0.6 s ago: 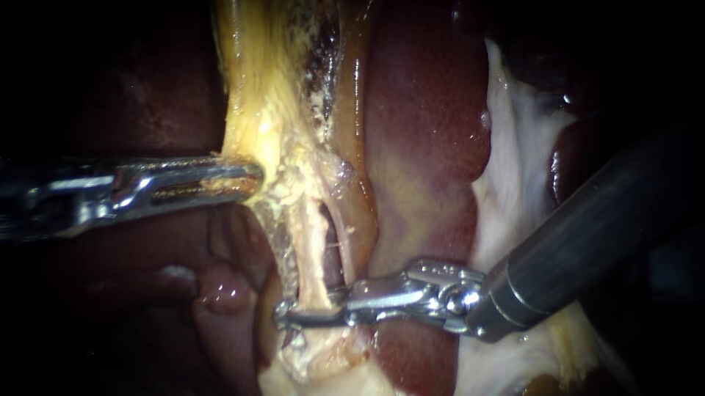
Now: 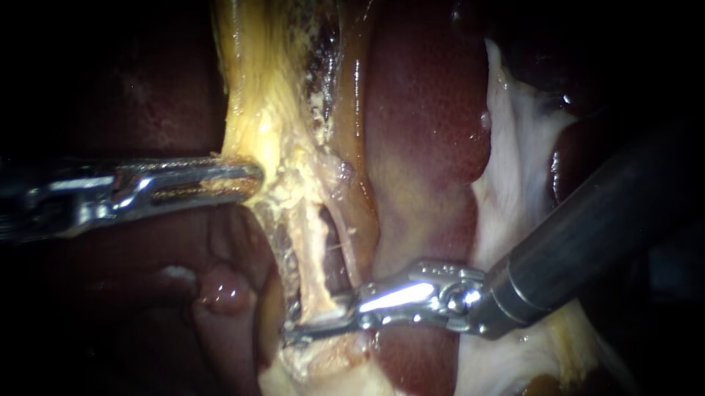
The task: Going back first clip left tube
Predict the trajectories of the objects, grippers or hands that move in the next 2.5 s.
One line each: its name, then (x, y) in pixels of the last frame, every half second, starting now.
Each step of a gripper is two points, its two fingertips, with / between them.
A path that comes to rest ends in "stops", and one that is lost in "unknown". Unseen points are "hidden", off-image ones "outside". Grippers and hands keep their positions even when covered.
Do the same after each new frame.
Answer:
white surgical clip: (315, 322) (320, 310) stops
right gripper: (289, 315)/(286, 334) (319, 275)/(316, 328) (353, 256)/(359, 321) (388, 215)/(399, 291) (398, 197)/(410, 278) (401, 190)/(412, 274)

